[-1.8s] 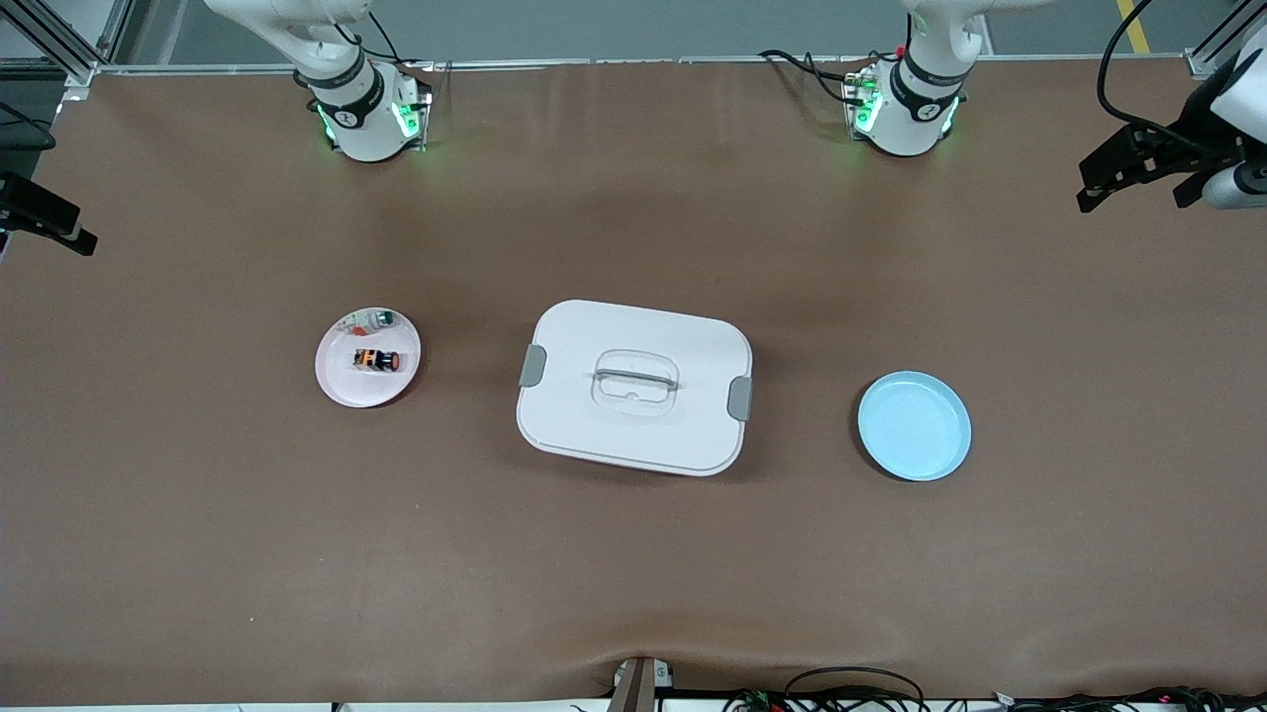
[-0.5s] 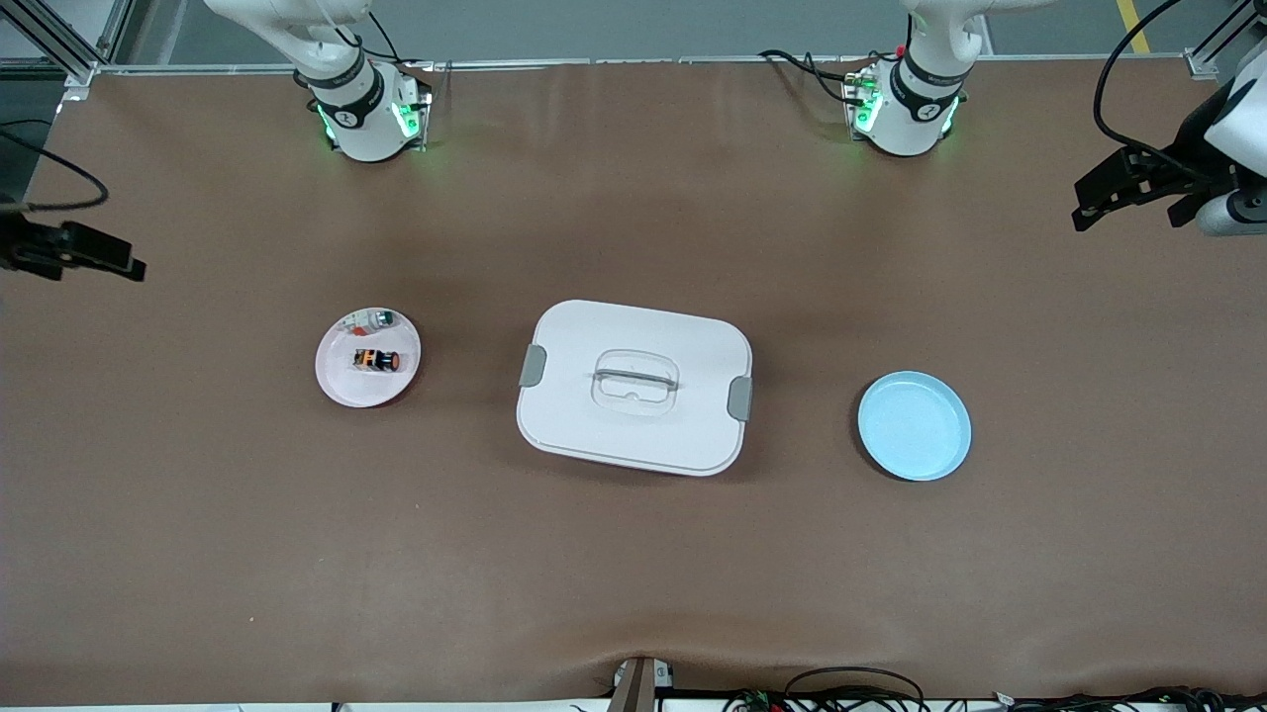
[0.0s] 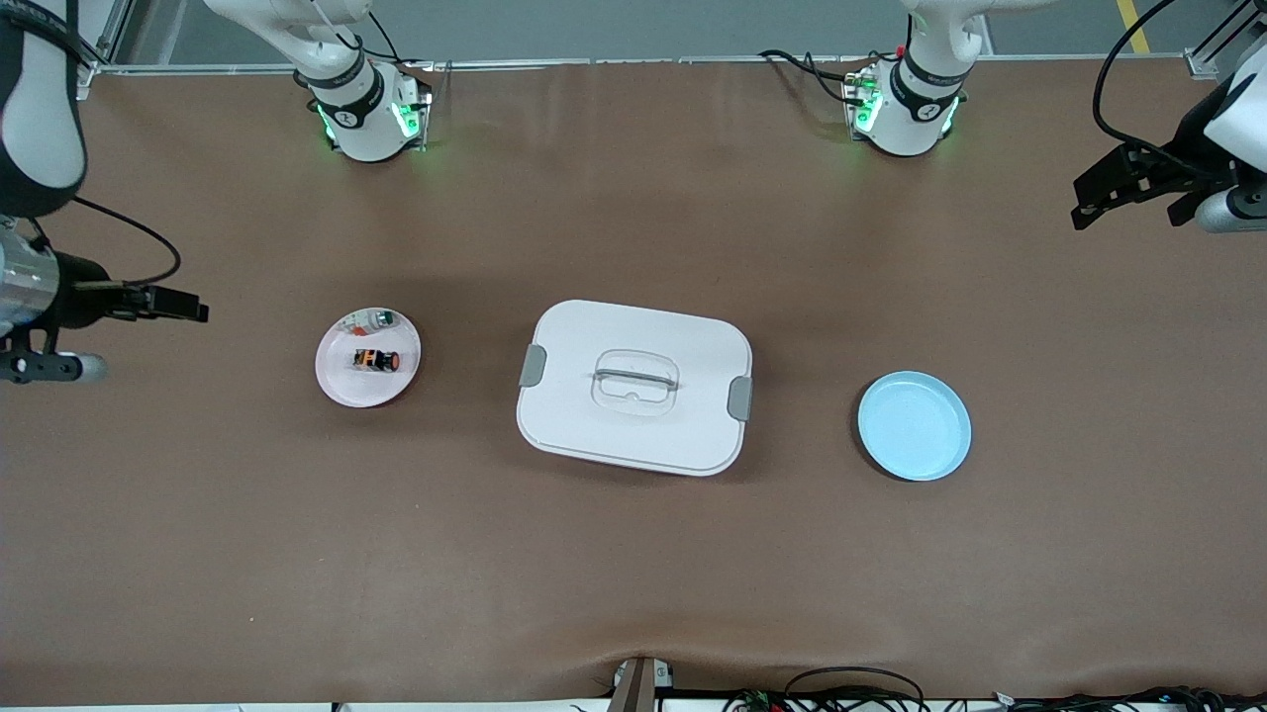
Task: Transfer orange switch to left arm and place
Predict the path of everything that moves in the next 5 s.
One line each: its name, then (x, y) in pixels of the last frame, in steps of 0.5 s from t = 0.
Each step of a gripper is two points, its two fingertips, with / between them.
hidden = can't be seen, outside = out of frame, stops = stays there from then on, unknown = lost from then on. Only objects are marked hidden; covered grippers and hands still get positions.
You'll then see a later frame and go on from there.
orange and black switch: (376, 360) (376, 360) (376, 360) (376, 360) (376, 360) (376, 360) (376, 360) (376, 360) (376, 358) (380, 349) (405, 338)
robot's right gripper: (140, 316)/(205, 317) (220, 362)/(277, 362) (282, 371)/(335, 373) (314, 367)/(363, 371) (334, 365)/(383, 367) (341, 364)/(389, 366) (351, 361)/(398, 362) (352, 360)/(399, 362) (360, 360)/(395, 362) (361, 343)/(396, 351) (383, 322)/(415, 341)

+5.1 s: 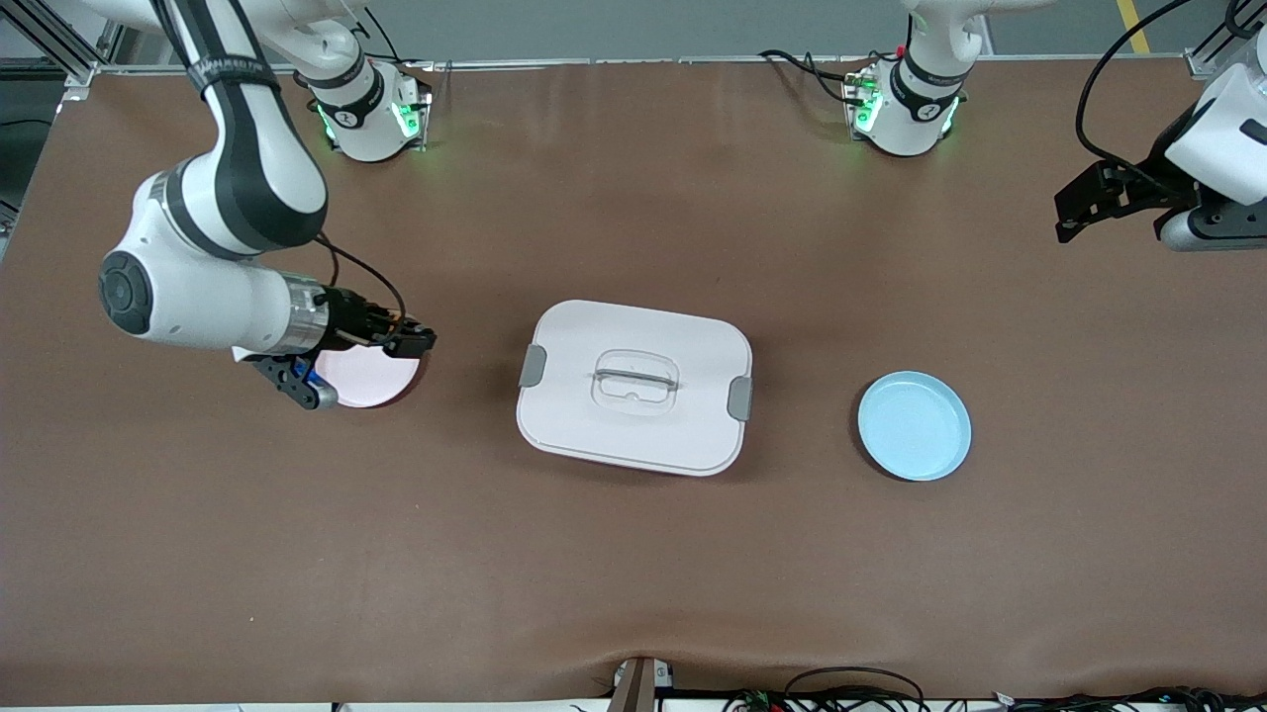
orange and black switch: (414, 334) (509, 314) (609, 300) (680, 296) (729, 276) (773, 260) (788, 264) (790, 268) (793, 272) (800, 280) (837, 314)
robot's left gripper: (1063, 235)/(1152, 233) (1006, 240)/(1088, 243) (926, 234)/(1000, 250) (857, 231)/(927, 256) (817, 251)/(878, 278) (785, 244)/(845, 270) (775, 244)/(831, 268) (770, 258)/(820, 278) (768, 260)/(798, 273) (778, 269)/(806, 280) (813, 288)/(843, 298)
robot's right gripper: (399, 318)/(431, 340) (506, 294)/(533, 329) (616, 277)/(635, 323) (687, 283)/(696, 336) (754, 254)/(758, 310) (790, 244)/(793, 299) (802, 250)/(803, 305) (808, 250)/(807, 306) (810, 250)/(809, 307) (807, 250)/(805, 313) (734, 270)/(740, 347)

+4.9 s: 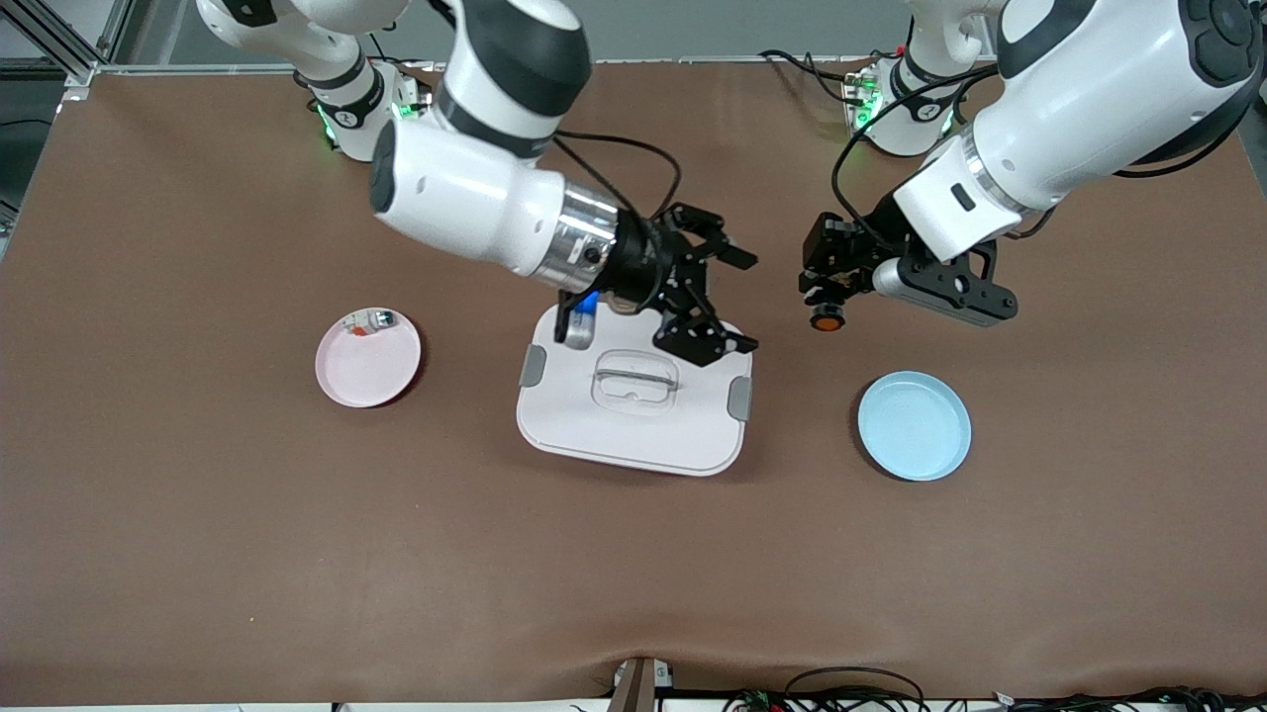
orange and black switch: (827, 309) (893, 344) (921, 364) (950, 385) (956, 400) (944, 414) (931, 416) (924, 418) stops
robot's left gripper: (804, 285)/(833, 295) (881, 320)/(911, 333) (943, 339)/(968, 357) (964, 368)/(982, 390) (960, 389)/(971, 414) (952, 410)/(956, 434) (938, 410)/(940, 432) (934, 416)/(935, 437) (925, 419)/(926, 440) (925, 409)/(931, 453) (932, 409)/(949, 461)
robot's right gripper: (750, 268)/(752, 345) (620, 276)/(649, 340) (486, 310)/(548, 332) (347, 341)/(419, 344) (192, 346)/(267, 341) (128, 296)/(206, 298) (104, 295)/(180, 301) (81, 280)/(159, 289) (75, 287)/(154, 293) (93, 278)/(171, 280) (78, 273)/(157, 276)

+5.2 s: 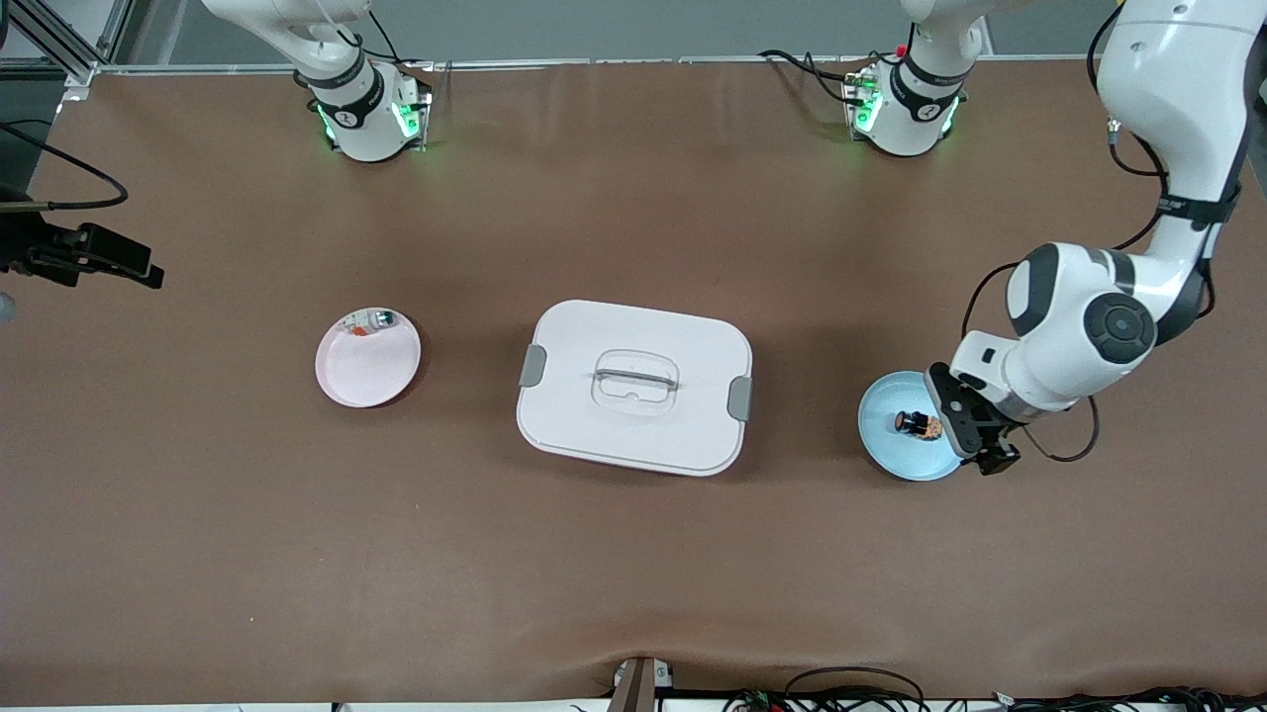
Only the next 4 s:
robot's left gripper: (943, 406)/(967, 460) (961, 380)/(1006, 432) (967, 357)/(1032, 392) (995, 330)/(1071, 342) (1035, 313)/(1117, 314) (1072, 280)/(1163, 275) (1074, 237)/(1164, 233) (1069, 223)/(1156, 220) (1068, 219)/(1153, 213)
robot's right gripper: (81, 278)/(159, 280) (59, 270)/(140, 271) (50, 267)/(130, 269) (46, 258)/(127, 260) stops

